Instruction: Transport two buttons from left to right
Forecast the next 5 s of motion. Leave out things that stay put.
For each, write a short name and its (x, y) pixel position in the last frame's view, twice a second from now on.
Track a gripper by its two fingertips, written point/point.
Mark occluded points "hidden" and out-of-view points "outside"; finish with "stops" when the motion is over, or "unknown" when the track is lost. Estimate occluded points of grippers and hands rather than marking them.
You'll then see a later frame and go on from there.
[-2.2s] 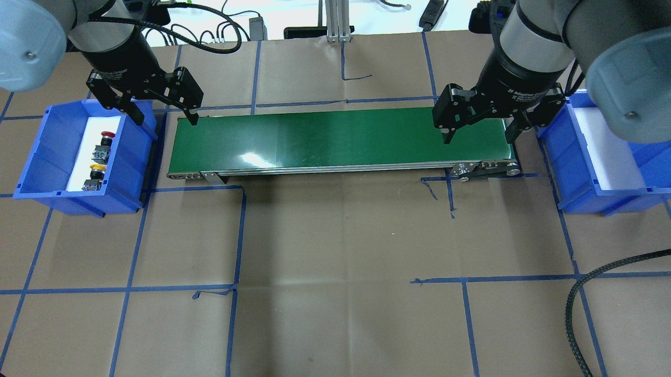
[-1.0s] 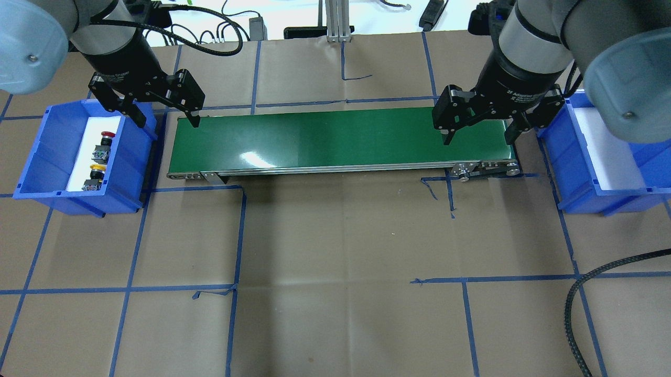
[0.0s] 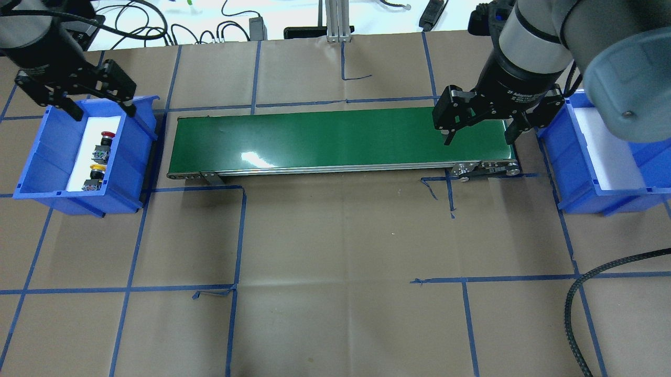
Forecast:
yellow-capped push button: (94, 178) (94, 178) (94, 178) (94, 178) (94, 178) (94, 178) (93, 178) (84, 173) (54, 148) (50, 118) (124, 106)
robot's left gripper: (70, 119)/(119, 115) (16, 131)/(62, 128) (8, 139)/(50, 137) (40, 152)/(77, 150) (65, 169)/(100, 169) (79, 180)/(113, 181) (83, 182)/(112, 183) (83, 175)/(98, 175) (41, 144)/(58, 144) (37, 114)/(54, 115) (119, 102)/(136, 103)
robot's right gripper: (447, 139)/(504, 140) (447, 139)/(504, 140) (447, 140)/(504, 140) (446, 140)/(503, 140) (446, 140)/(503, 140) (446, 140)/(503, 141) (448, 137)/(505, 137) (448, 135)/(505, 135) (449, 126)/(507, 126) stops

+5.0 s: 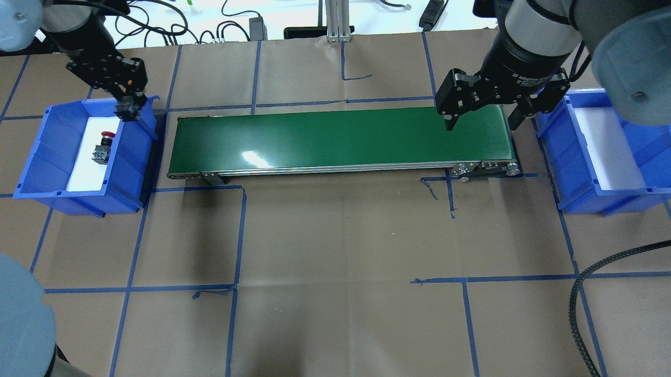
yellow-capped push button: (128, 106) (206, 126) (225, 135) (235, 141) (245, 143) (254, 142) (264, 141) (275, 141) (285, 141) (295, 140) (305, 140)
robot's left gripper: (124, 102)/(141, 103) (205, 123)/(221, 123) (223, 144)/(238, 144) (216, 136)/(242, 136) (193, 107)/(233, 106) (157, 84)/(200, 83) (90, 86)/(133, 85) (35, 110)/(74, 108) (52, 122)/(88, 121) (77, 139)/(111, 138) (88, 149)/(121, 149)

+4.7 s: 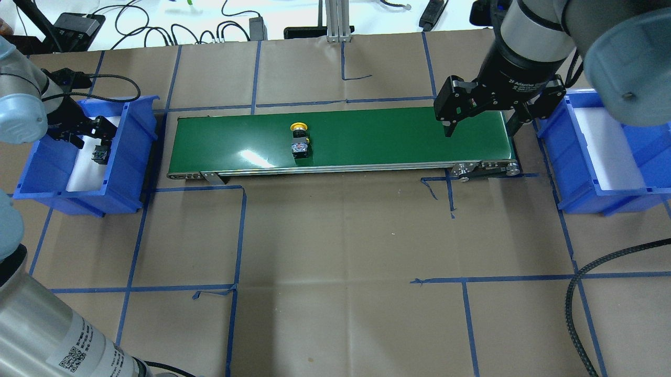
yellow-capped push button: (300, 140) (310, 139) (319, 139) (327, 139) (337, 138) (347, 137) (357, 137) (367, 137) (376, 136) (385, 136) (394, 136)
red-capped push button: (103, 148) (103, 148) (100, 145) (76, 127) (95, 114) (146, 103) (179, 119) (205, 137) (210, 139) (219, 140) (228, 140)
robot's left gripper: (84, 146)/(117, 145) (91, 150)/(120, 150) (96, 147)/(111, 147) (71, 127)/(87, 127) (54, 113)/(71, 113) (134, 102)/(153, 100) (182, 120)/(200, 116) (199, 141)/(216, 137) (203, 144)/(219, 141) (185, 129)/(220, 121) (168, 117)/(211, 110)
robot's right gripper: (449, 131)/(506, 132) (449, 130)/(506, 131) (450, 129)/(507, 129) (449, 130)/(506, 130) (449, 129)/(506, 130) (447, 130)/(503, 130) (435, 112)/(485, 113) (427, 104)/(474, 105) (426, 94)/(473, 95) (427, 89)/(474, 90) (422, 96)/(466, 96)

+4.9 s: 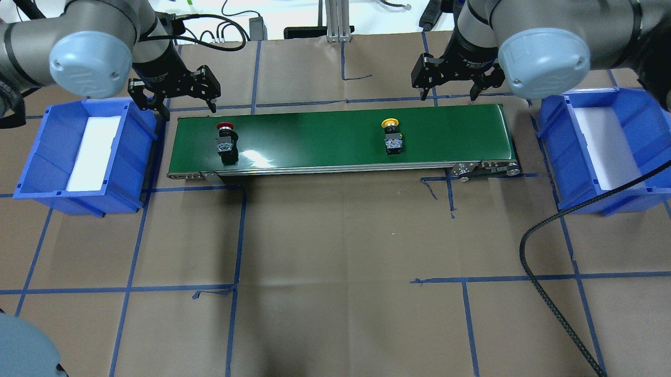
yellow-capped push button: (392, 136) (401, 136) (411, 135) (420, 135) (429, 134) (458, 123) (507, 109) (600, 101) (630, 122) (621, 151) (612, 164)
red-capped push button: (225, 140) (235, 140) (243, 139) (251, 139) (260, 138) (270, 138) (279, 138) (288, 137) (298, 137) (307, 136) (316, 136)
robot's left gripper: (171, 118)/(213, 110) (155, 125)/(204, 122) (146, 139)/(197, 138) stops
robot's right gripper: (424, 94)/(470, 95) (415, 95)/(457, 96) (410, 110)/(449, 110) (411, 129)/(449, 129) (411, 138)/(446, 138) (435, 132)/(453, 131) (492, 108)/(512, 108) (593, 98)/(615, 96) (616, 123)/(636, 121) (605, 150)/(624, 148) (595, 166)/(612, 164)

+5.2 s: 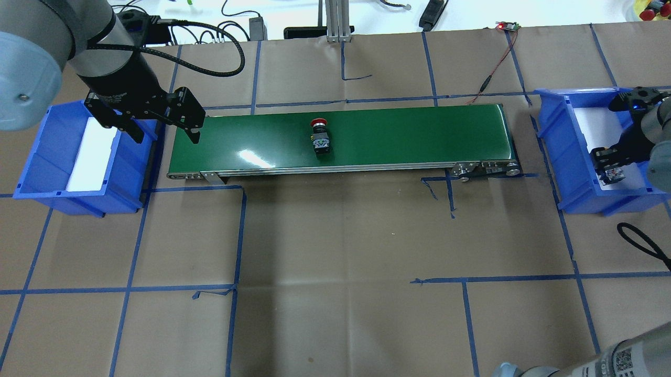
red-capped push button: (320, 136) (330, 135) (339, 135) (349, 134) (356, 134) (367, 133) (379, 133) (390, 132) (400, 132) (411, 132) (422, 131)
robot's right gripper: (593, 168)/(611, 166) (592, 160)/(626, 156) (610, 135)/(655, 129) (619, 87)/(668, 86) (550, 65)/(601, 57) (460, 77)/(510, 72) (426, 96)/(472, 92) (415, 106)/(458, 103) (402, 114)/(442, 112) (400, 126)/(438, 124) (402, 136)/(437, 135)

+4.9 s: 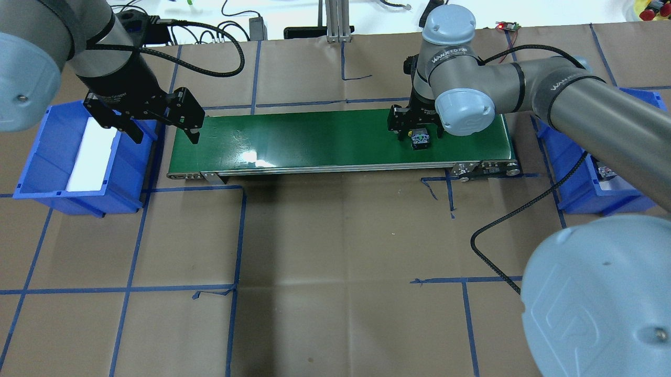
red-capped push button: (419, 132) (430, 126) (460, 106) (538, 94) (604, 102) (614, 116) (607, 124) (602, 129) (598, 132) stops
robot's right gripper: (401, 135)/(437, 134) (415, 132)/(435, 131) (448, 106)/(467, 105) (554, 91)/(574, 90) (610, 100)/(629, 99) (600, 115)/(618, 113) (591, 127)/(607, 126) (585, 134)/(601, 133) (581, 129)/(608, 126) (610, 89)/(650, 83) (614, 49)/(665, 46)

